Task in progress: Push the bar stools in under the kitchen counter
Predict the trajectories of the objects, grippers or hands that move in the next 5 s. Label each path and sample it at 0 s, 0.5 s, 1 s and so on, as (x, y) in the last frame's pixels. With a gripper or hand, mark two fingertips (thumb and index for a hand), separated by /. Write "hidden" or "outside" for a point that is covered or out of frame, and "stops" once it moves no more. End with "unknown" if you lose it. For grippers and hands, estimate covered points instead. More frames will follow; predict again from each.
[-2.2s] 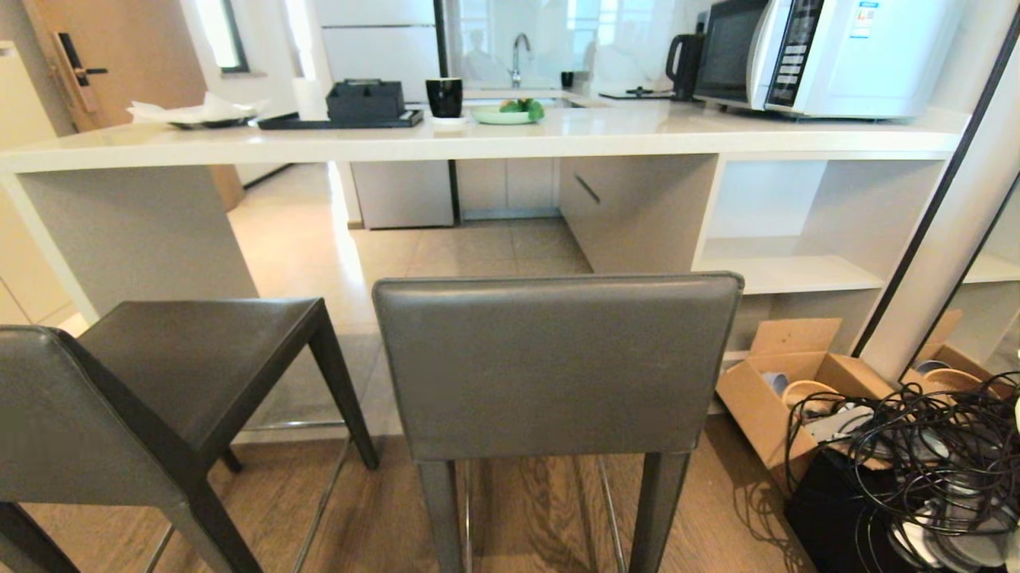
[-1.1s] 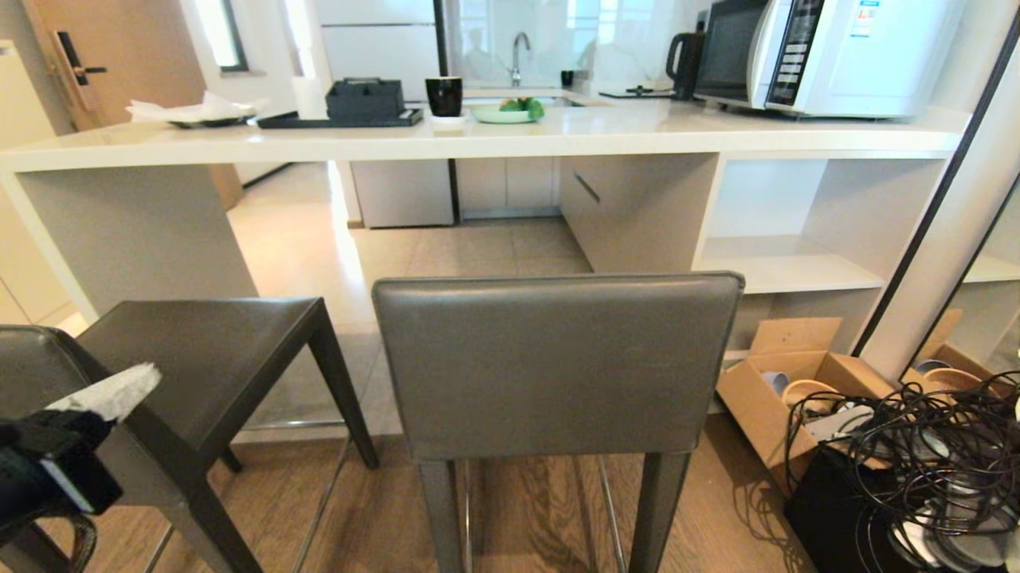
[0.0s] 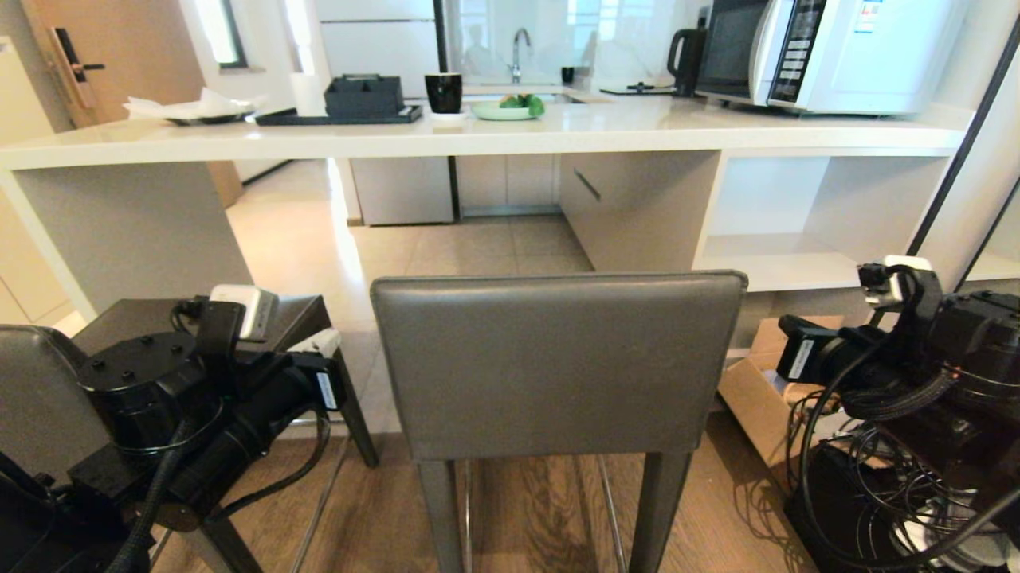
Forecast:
gray leather bar stool: (555, 417) (555, 417) (555, 417) (555, 416) (554, 408) (553, 394) (553, 387) (551, 383) (543, 381) (547, 379) (553, 374)
robot's left gripper: (339, 328)/(341, 328) (373, 318)/(375, 318) (390, 321)/(392, 321) (399, 319)/(401, 320) (415, 318)/(417, 319) (436, 315)/(438, 316) (450, 316)/(452, 317) (441, 309)/(443, 310) (416, 298)/(418, 298) (411, 291)/(413, 292) (451, 317)/(453, 317)
robot's right gripper: (784, 314)/(786, 314) (765, 315)/(766, 316) (747, 312)/(749, 312) (718, 314)/(719, 314) (694, 297)/(696, 297) (677, 280)/(679, 279) (665, 270)/(666, 270) (668, 282)/(669, 282) (668, 301)/(670, 300) (660, 306)/(661, 306) (656, 273)/(658, 272)

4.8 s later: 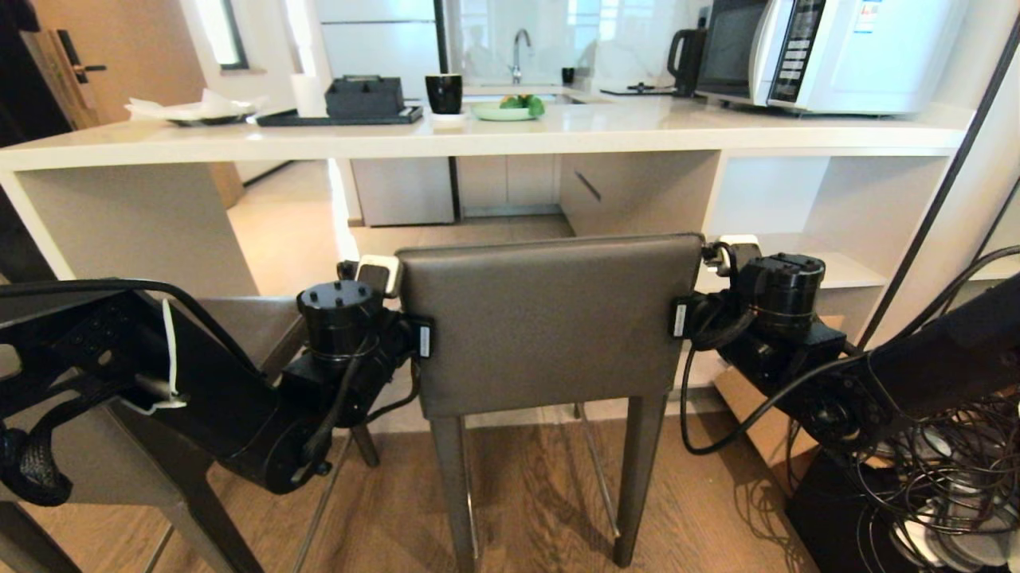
gray leather bar stool: (550, 377) (558, 369) (566, 361) (566, 360) (566, 360) (566, 360) (565, 360) (560, 358) (556, 356) (567, 359) (579, 353)
robot's left gripper: (442, 311)/(444, 311) (451, 313)/(453, 313) (433, 284)/(435, 285) (428, 299)/(431, 299) (423, 298)/(425, 299) (430, 286)/(432, 286) (442, 279)/(445, 279) (434, 272)/(436, 272) (430, 267)/(432, 267) (471, 277)/(473, 278) (490, 266)/(492, 266)
robot's right gripper: (660, 287)/(661, 286) (657, 282)/(658, 282) (660, 310)/(661, 310) (678, 304)/(679, 303) (747, 262)/(748, 262) (715, 236)/(716, 236) (686, 255)/(687, 254) (666, 262)/(667, 262) (665, 266)/(666, 265) (668, 271)/(669, 271) (668, 277)/(669, 276)

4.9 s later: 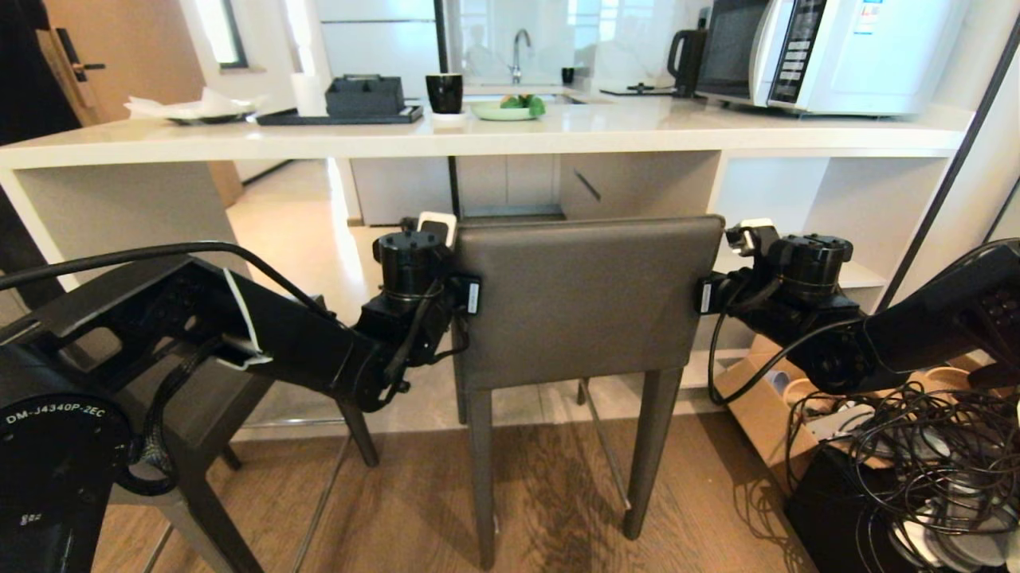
small white packet: (363, 92) (363, 92) (363, 92) (357, 93) (351, 94) (338, 95) (323, 97) stops
robot's left gripper: (489, 267)/(491, 267) (463, 263)/(465, 263) (445, 268)/(447, 268) (441, 271)/(443, 271) (441, 271)/(443, 271) (441, 270)/(443, 271) (443, 270)/(445, 270) (443, 266)/(445, 267) (380, 245)/(383, 245) (356, 263)/(358, 263) (341, 284)/(344, 284)
robot's right gripper: (668, 277)/(669, 277) (667, 279)/(668, 278) (668, 278)/(670, 278) (674, 275)/(675, 275) (676, 275)/(677, 275) (676, 275)/(677, 274) (676, 274)/(678, 274) (679, 275)/(680, 274) (712, 264)/(713, 264) (751, 267)/(752, 267) (807, 281)/(808, 281)

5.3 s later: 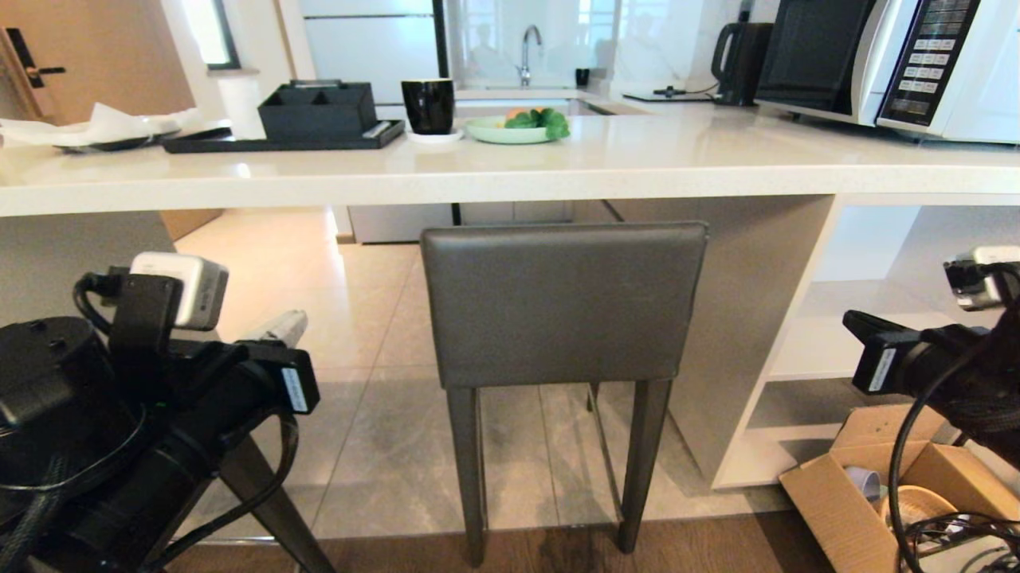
gray leather bar stool: (561, 355) (561, 355) (561, 355) (521, 360) (493, 364) (494, 365) (494, 366) (494, 366) (494, 366) (494, 366) (494, 353)
small white packet: (319, 102) (319, 102) (319, 102) (284, 104) (261, 106) (263, 107) (263, 107) (263, 107) (263, 107) (263, 107) (271, 105)
hand on the left: outside outside outside outside outside (39, 51)/(56, 56) (63, 76)/(81, 86) (48, 124)/(65, 127) (30, 129)/(49, 132) (64, 127)/(91, 127) (92, 124)/(121, 122)
robot's left gripper: (301, 306)/(305, 306) (256, 313)/(259, 313) (259, 322)/(262, 322) (263, 324)/(266, 324) (248, 366)/(251, 366) (61, 375)/(66, 374) outside outside outside outside outside
robot's right gripper: (842, 309)/(843, 309) (886, 326)/(888, 326) (890, 330)/(892, 330) (889, 336)/(891, 335) (908, 359)/(910, 359) (1012, 401)/(1015, 401) outside outside outside outside outside

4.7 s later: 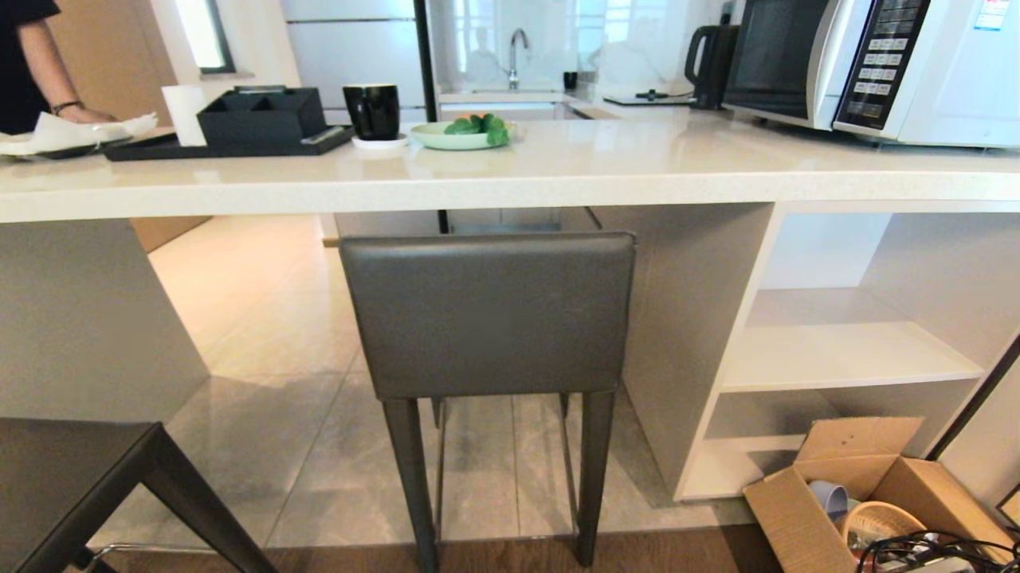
gray leather bar stool: (494, 366) (494, 342) (494, 318) (494, 309) (497, 309) (548, 309) (580, 307) (578, 300) (574, 291) (589, 291) (632, 290)
small white packet: (263, 107) (279, 104) (295, 102) (299, 99) (293, 53) (220, 11) (279, 36) (375, 78) (381, 96) (392, 96) (432, 96)
hand on the left: (86, 126)/(116, 123) (97, 123)/(125, 122) (108, 121)/(134, 121) (114, 118)/(144, 119) (115, 118)/(145, 119) (145, 118)/(176, 118) (170, 116)/(202, 116) (179, 116)/(211, 116) (190, 114)/(221, 112) (186, 113)/(217, 109) (42, 139)/(57, 140)
hand on the right: outside outside outside (276, 81)/(285, 81) (265, 37)/(273, 37) (194, 18)/(203, 18) (246, 11)/(258, 13) (335, 37)/(347, 41) (150, 70)/(153, 76) outside outside

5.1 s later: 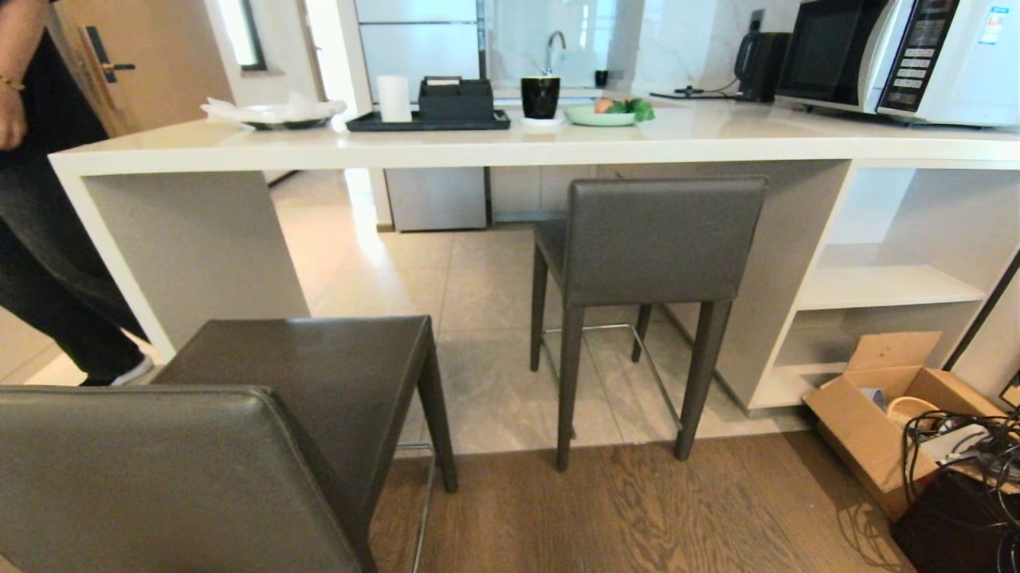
gray leather bar stool: (644, 290) (687, 288) (725, 288) (757, 288) (769, 285) (752, 272) stops
small white packet: (443, 96) (482, 94) (520, 94) (554, 94) (570, 94) stops
hand on the left: (3, 146)/(14, 148) (36, 175)/(52, 184) outside (29, 148)/(46, 158) outside (186, 100)/(202, 100) outside outside outside outside outside
robot's left gripper: outside outside outside outside outside outside outside outside outside (78, 323)/(81, 323) outside
robot's right gripper: outside outside outside outside outside outside outside outside outside outside (861, 314)/(863, 313)

